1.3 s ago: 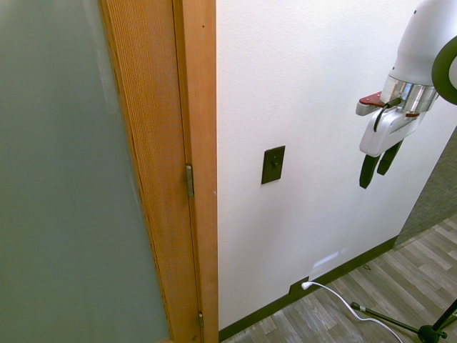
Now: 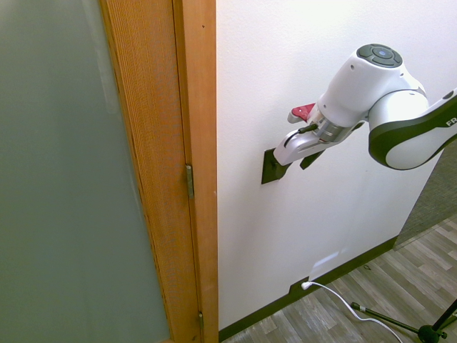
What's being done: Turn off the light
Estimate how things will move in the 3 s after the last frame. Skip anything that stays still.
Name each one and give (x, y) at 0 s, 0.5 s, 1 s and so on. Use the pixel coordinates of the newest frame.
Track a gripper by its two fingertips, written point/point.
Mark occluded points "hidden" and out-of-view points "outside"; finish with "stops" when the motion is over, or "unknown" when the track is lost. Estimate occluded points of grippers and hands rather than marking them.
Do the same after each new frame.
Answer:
robot gripper: (278, 178)/(303, 169) (269, 170)/(293, 161) (266, 170)/(285, 162) (269, 169)/(279, 165) (272, 168)/(276, 166) stops

